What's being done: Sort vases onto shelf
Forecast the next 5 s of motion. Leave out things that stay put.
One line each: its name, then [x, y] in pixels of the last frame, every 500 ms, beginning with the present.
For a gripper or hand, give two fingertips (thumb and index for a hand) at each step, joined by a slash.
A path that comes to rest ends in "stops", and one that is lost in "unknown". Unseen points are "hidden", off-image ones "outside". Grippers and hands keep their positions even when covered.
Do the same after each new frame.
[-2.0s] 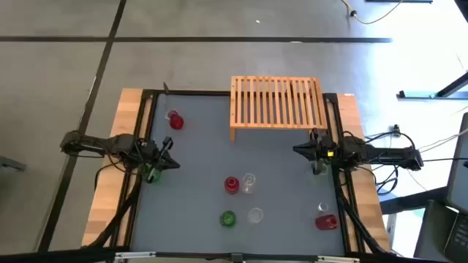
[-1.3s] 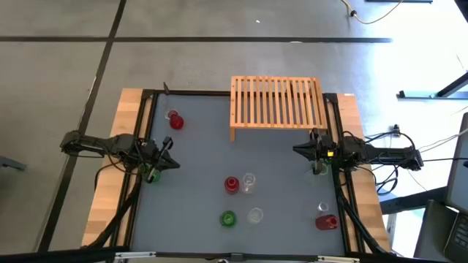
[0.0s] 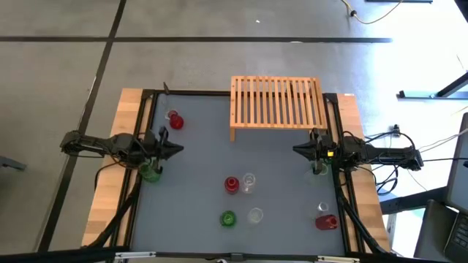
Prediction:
robot's left gripper: [183, 148]/[183, 148] [175, 146]/[175, 147] [198, 144]/[198, 144] [232, 150]/[232, 151] [249, 162]/[249, 173] [250, 169]/[250, 181] [257, 169]/[257, 182] [261, 174]/[259, 187] [256, 171]/[255, 187] [251, 167]/[251, 184] [251, 163]/[253, 180]
robot's right gripper: [293, 149]/[293, 148] [297, 143]/[297, 142] [300, 139]/[300, 138] [305, 144]/[305, 142] [304, 144]/[303, 133] [304, 145]/[303, 133] [304, 144]/[303, 132] [304, 142]/[303, 130] stops

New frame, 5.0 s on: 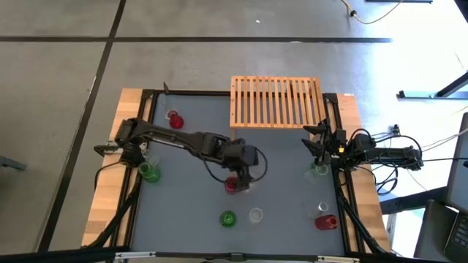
clear bulb vase: [249, 183] hidden hidden hidden hidden hidden [243, 114] [244, 97] [242, 87] stops
human hand: outside outside outside outside outside outside outside [205, 262]/[203, 258] [206, 261]/[203, 254] [208, 258]/[205, 249] [210, 256]/[205, 247]
robot's left gripper: [251, 163]/[253, 180] [248, 169]/[249, 186] [250, 171]/[251, 187] [250, 172]/[250, 184] [254, 166]/[255, 178] [253, 140]/[254, 153] [243, 105]/[245, 117] [239, 81]/[243, 91] [237, 75]/[242, 84] stops

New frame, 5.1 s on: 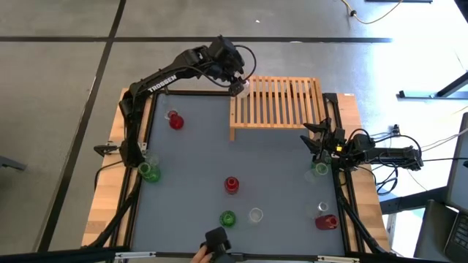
robot's left gripper: [240, 72]/[246, 83] [242, 70]/[248, 81] [244, 78]/[248, 92] [247, 130]/[247, 147] [250, 172]/[250, 190] [252, 195]/[251, 212] [255, 199]/[253, 216] [260, 206]/[259, 223] stops

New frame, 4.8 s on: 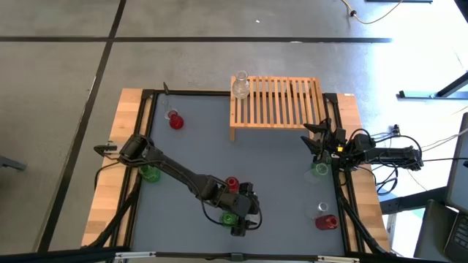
clear flared vase: [255, 216] [255, 216] [255, 212] [253, 187] [248, 144] [240, 113] [236, 97] [240, 98] stops
robot's left gripper: [259, 207]/[256, 223] [259, 207]/[257, 220] [260, 205]/[259, 216] [257, 182]/[257, 193] [248, 132]/[251, 143] [241, 94]/[246, 104] [232, 85]/[238, 93] [238, 89]/[244, 97] [240, 86]/[246, 93] stops

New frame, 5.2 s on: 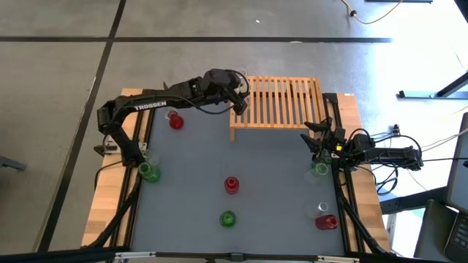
robot's left gripper: [243, 87]/[249, 95] [243, 85]/[250, 96] [250, 83]/[257, 96] [256, 137]/[258, 153] [260, 165]/[261, 181] [273, 180]/[274, 195] [295, 194]/[295, 208] [304, 199]/[305, 213] [285, 182]/[288, 197] [216, 153]/[226, 166] [190, 151]/[201, 160]
robot's right gripper: [301, 134]/[304, 123] [301, 134]/[304, 124] [301, 134]/[304, 124] [300, 136]/[303, 125] [301, 136]/[303, 125] [302, 136]/[304, 125] [305, 139]/[304, 128] [310, 144]/[306, 132] [308, 145]/[305, 133] stops

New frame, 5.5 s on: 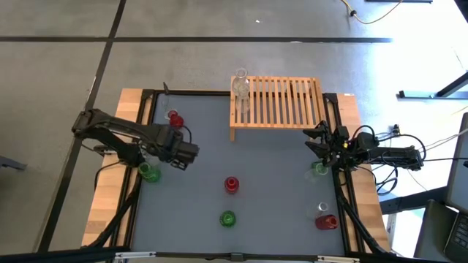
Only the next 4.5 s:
small clear vase: [151, 158] [151, 158] [151, 158] [151, 158] [151, 158] [157, 153] [162, 150] hidden hidden hidden
robot's left gripper: [161, 154]/[173, 160] [150, 154]/[162, 160] [146, 155]/[157, 161] [150, 155]/[160, 161] [151, 156]/[155, 158] [165, 153]/[166, 154] [182, 153]/[183, 154] [209, 146]/[210, 148] [226, 135]/[226, 137] [236, 155]/[236, 156]

